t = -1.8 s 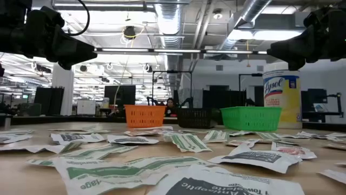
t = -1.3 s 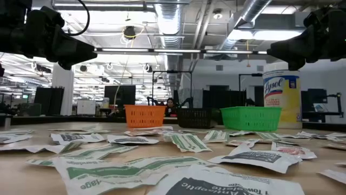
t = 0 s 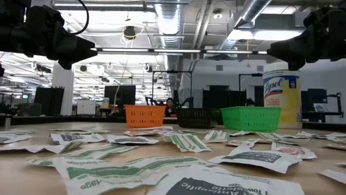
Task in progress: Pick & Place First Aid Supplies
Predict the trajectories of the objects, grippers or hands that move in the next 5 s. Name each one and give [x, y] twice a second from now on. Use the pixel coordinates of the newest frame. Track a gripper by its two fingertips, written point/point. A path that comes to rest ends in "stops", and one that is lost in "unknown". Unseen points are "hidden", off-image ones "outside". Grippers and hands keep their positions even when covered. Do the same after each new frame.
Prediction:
green and white bandage packet: [74, 128] [74, 128] [74, 128] [74, 128] [78, 127] [87, 123] [101, 115] [122, 102] [126, 98] [129, 94] [132, 86]
robot's left gripper: [97, 56]/[95, 50] [103, 44]/[98, 35] [107, 101]/[103, 99] [96, 126]/[93, 126] [96, 128]/[95, 129] [104, 116]/[104, 116] [111, 111]/[110, 111] [127, 91]/[127, 91] [128, 91]/[128, 90] [130, 87]/[130, 87] [137, 75]/[137, 75]
robot's right gripper: [271, 47]/[267, 52] [270, 43]/[267, 48] [270, 33]/[267, 39] [269, 45]/[266, 53] [269, 47]/[266, 54] [269, 54]/[267, 61] [253, 59]/[252, 65] [210, 73]/[212, 79] [146, 81]/[151, 86] [139, 78]/[144, 84] [139, 77]/[142, 81]

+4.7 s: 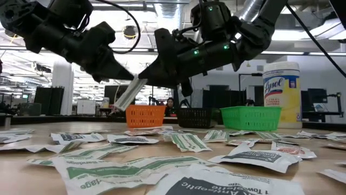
green and white bandage packet: [130, 93] [132, 86] [156, 77] [196, 80] [236, 96] [251, 108] hidden hidden hidden hidden hidden
green and white bandage packet: [154, 128] [154, 128] [154, 128] [154, 128] [154, 128] [154, 128] [154, 128] [154, 128] [154, 128] [153, 128] [156, 110]
robot's left gripper: [134, 80]/[134, 80] [137, 75]/[137, 75] [135, 76]/[136, 74] [133, 73]/[133, 70] [133, 72]/[133, 69] [133, 72]/[133, 69] [133, 72]/[133, 69] [133, 102]/[132, 100] [137, 129]/[136, 133] [137, 134]/[137, 135] [143, 113]/[143, 113]
robot's right gripper: [139, 77]/[143, 83] [140, 78]/[140, 78] [150, 74]/[150, 74] [213, 62]/[213, 62] [245, 89]/[245, 89] [249, 100]/[250, 100] [238, 85]/[241, 86] [218, 67]/[220, 72] [194, 75]/[197, 81] [177, 75]/[180, 80] [179, 75]/[181, 79]

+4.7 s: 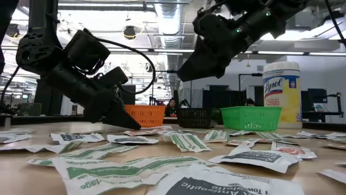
green and white bandage packet: [153, 128] [158, 97] [159, 83] [161, 72] [165, 69] [198, 70] [234, 88] hidden hidden hidden hidden
robot's left gripper: [137, 135]/[137, 135] [144, 94]/[144, 94] [143, 75]/[143, 75] [145, 65]/[145, 64] [147, 66]/[147, 66] stops
robot's right gripper: [178, 75]/[181, 80] [178, 76]/[178, 77] [170, 67]/[170, 67] [170, 66]/[169, 67] [170, 67]/[170, 67] [198, 71]/[198, 71] [238, 84]/[238, 84] [241, 98]/[242, 98] [238, 97]/[243, 97] [212, 64]/[214, 68] [190, 99]/[191, 100]

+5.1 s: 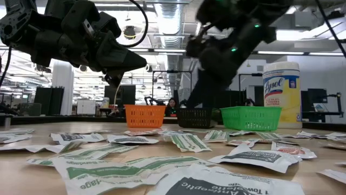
green and white bandage packet: [198, 131] [201, 131] [201, 117] [214, 88] [245, 70] [261, 93] [252, 102] hidden hidden hidden hidden
robot's right gripper: [186, 109]/[187, 109] [178, 133]/[182, 131] [179, 132]/[180, 132] [189, 75]/[189, 75] [231, 75]/[231, 74] [247, 95]/[247, 95] [236, 92]/[237, 92] [233, 95]/[239, 94] [238, 81]/[238, 88] [272, 135]/[267, 131] [272, 145]/[269, 142]

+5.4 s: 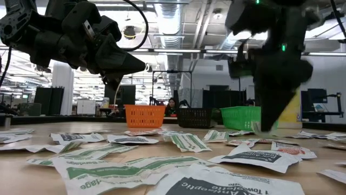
green and white bandage packet: [88, 132] [88, 132] [88, 132] [88, 132] [88, 132] [87, 131] [110, 107] [139, 76] [156, 57] [167, 59] [194, 63]
robot's left gripper: [146, 71]/[146, 70] [146, 71]/[145, 70] [145, 72]/[145, 71] [144, 75]/[144, 74] [145, 78]/[141, 71] [96, 127]/[94, 126] [103, 141]/[102, 142] [147, 76]/[147, 76] [158, 44]/[158, 44] stops
robot's right gripper: [265, 130]/[265, 130] [252, 81]/[252, 81] [249, 98]/[249, 97] [244, 96]/[245, 93] [243, 54]/[243, 56] [244, 52]/[241, 56] [241, 54]/[239, 58] [210, 54]/[213, 60] [174, 50]/[176, 57] [151, 51]/[154, 56] [153, 54]/[153, 54]

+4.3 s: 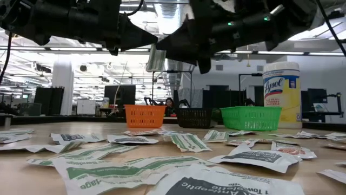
green and white bandage packet: [156, 57] [183, 61] [210, 65] [237, 69] [249, 100] [247, 108] hidden hidden hidden hidden hidden
green and white bandage packet: [15, 132] [15, 132] [15, 132] [15, 132] [15, 132] [15, 132] [15, 132] [15, 132] [25, 129] [79, 107] [138, 66]
robot's left gripper: [158, 43]/[158, 43] [158, 43]/[158, 43] [156, 49]/[157, 47] [155, 57]/[156, 54] [155, 57]/[156, 54] [152, 64]/[153, 62] [113, 83]/[113, 78] [37, 124]/[33, 122] [25, 140]/[21, 141] [106, 83]/[106, 83] [137, 60]/[137, 60]
robot's right gripper: [155, 48]/[159, 54] [152, 55]/[152, 55] [176, 45]/[176, 45] [232, 75]/[232, 75] [242, 101]/[244, 102] [239, 87]/[243, 89] [243, 71]/[245, 77] [239, 84]/[240, 89] [238, 83]/[239, 88] [213, 66]/[215, 73] [170, 55]/[173, 62]

